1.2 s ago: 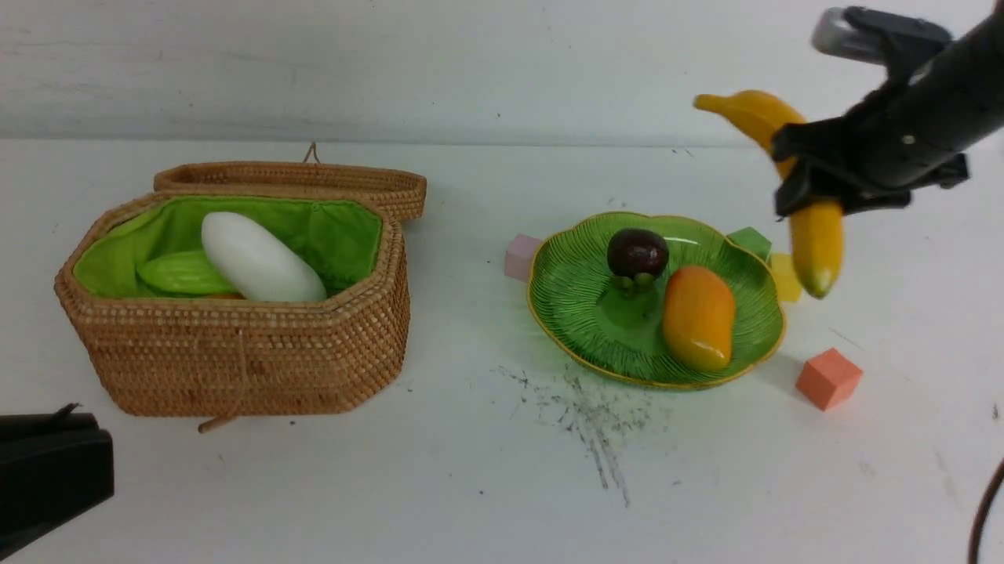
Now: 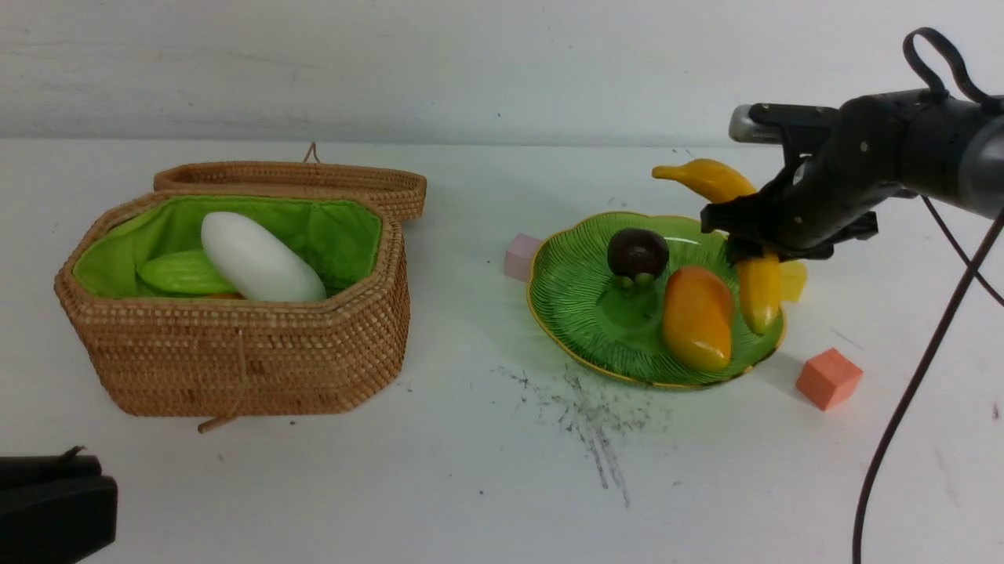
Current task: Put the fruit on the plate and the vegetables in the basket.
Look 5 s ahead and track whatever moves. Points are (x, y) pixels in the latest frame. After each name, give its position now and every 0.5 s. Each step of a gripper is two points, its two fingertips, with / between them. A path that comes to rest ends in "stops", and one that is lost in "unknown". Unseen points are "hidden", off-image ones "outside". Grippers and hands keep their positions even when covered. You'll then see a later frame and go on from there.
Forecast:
yellow banana: (742, 232) (704, 290) stops
orange mango: (698, 318) (663, 313) stops
robot's left gripper: (103, 486)/(112, 499) (103, 480)/(112, 494) (22, 425)/(22, 425) (28, 562)/(28, 562) outside outside outside outside outside outside outside
robot's right gripper: (727, 252)/(766, 253) (726, 235)/(777, 239) (956, 148)/(957, 148) outside outside outside outside stops

